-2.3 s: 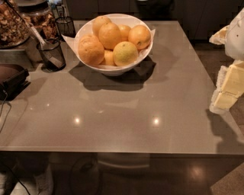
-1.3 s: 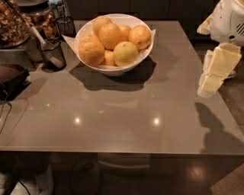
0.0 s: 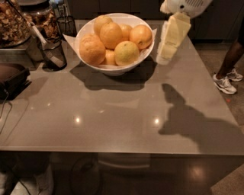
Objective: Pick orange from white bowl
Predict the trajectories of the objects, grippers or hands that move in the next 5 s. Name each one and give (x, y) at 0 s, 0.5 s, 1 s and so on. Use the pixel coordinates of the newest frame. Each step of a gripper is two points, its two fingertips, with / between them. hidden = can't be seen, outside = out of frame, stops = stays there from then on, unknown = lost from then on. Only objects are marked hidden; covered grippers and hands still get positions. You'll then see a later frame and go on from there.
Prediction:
robot gripper with yellow fingers: (162, 62)/(161, 10) (147, 50)/(150, 2) (135, 43)/(141, 0) (125, 38)/(134, 0) (119, 35)/(129, 0) (113, 31)/(123, 0) (107, 28)/(117, 0) (106, 29)/(116, 2) (105, 30)/(115, 5) (105, 33)/(114, 9) (105, 34)/(114, 11)

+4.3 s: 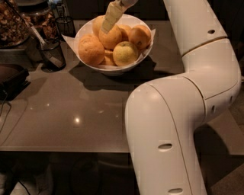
orange: (111, 36) (111, 36) (111, 36) (111, 36) (111, 36) (111, 36) (111, 36) (110, 34) (108, 28) (107, 22) (107, 20)
robot gripper with yellow fingers: (104, 32)/(114, 8) (105, 34)/(114, 10) (106, 35)/(114, 13) (106, 39)/(113, 18) (106, 43)/(112, 22) (105, 44)/(111, 26) (105, 44)/(111, 27) (105, 43)/(111, 25) (104, 37)/(110, 20) (103, 31)/(109, 15) (103, 28)/(109, 12)

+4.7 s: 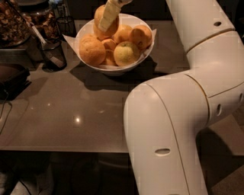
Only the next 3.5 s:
orange: (106, 21) (108, 19) (109, 18) (112, 14) (119, 0) (120, 8) (122, 14) (125, 18)
robot gripper with yellow fingers: (102, 29)/(109, 13) (103, 27)/(110, 12) (104, 26)/(110, 10) (106, 20)/(112, 6) (110, 2)/(117, 0) (109, 13)/(116, 1) (110, 20)/(118, 4) (114, 25)/(121, 9)

